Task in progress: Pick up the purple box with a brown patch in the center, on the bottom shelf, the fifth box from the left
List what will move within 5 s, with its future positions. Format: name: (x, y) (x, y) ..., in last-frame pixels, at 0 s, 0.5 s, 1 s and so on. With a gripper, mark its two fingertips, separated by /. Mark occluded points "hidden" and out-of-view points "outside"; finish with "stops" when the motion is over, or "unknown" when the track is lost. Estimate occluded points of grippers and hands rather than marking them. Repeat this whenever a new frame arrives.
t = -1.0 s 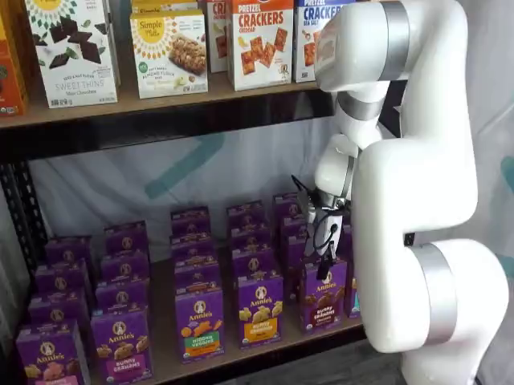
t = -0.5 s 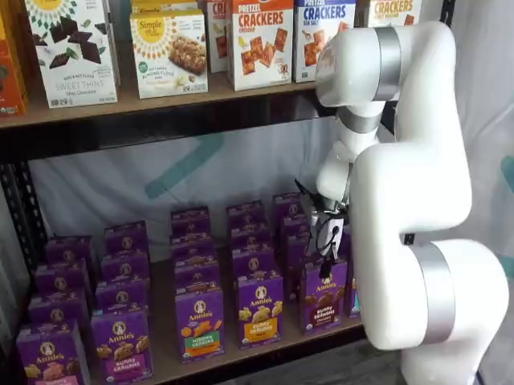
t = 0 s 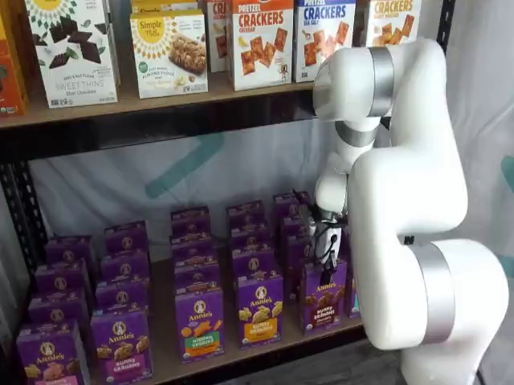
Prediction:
purple box with brown patch: (323, 295) (323, 295) (323, 295) (323, 295) (323, 295) (323, 296) (323, 298) (323, 299) (323, 302) (326, 305) (328, 308)
robot gripper: (324, 285)/(316, 266) (324, 290)/(316, 269) (323, 293)/(315, 272) (322, 294)/(315, 275) (321, 294)/(316, 281) (320, 294)/(316, 283) (320, 294)/(316, 283) (320, 294)/(316, 284) (320, 295)/(317, 285) (323, 298)/(320, 287) (327, 298)/(323, 288)

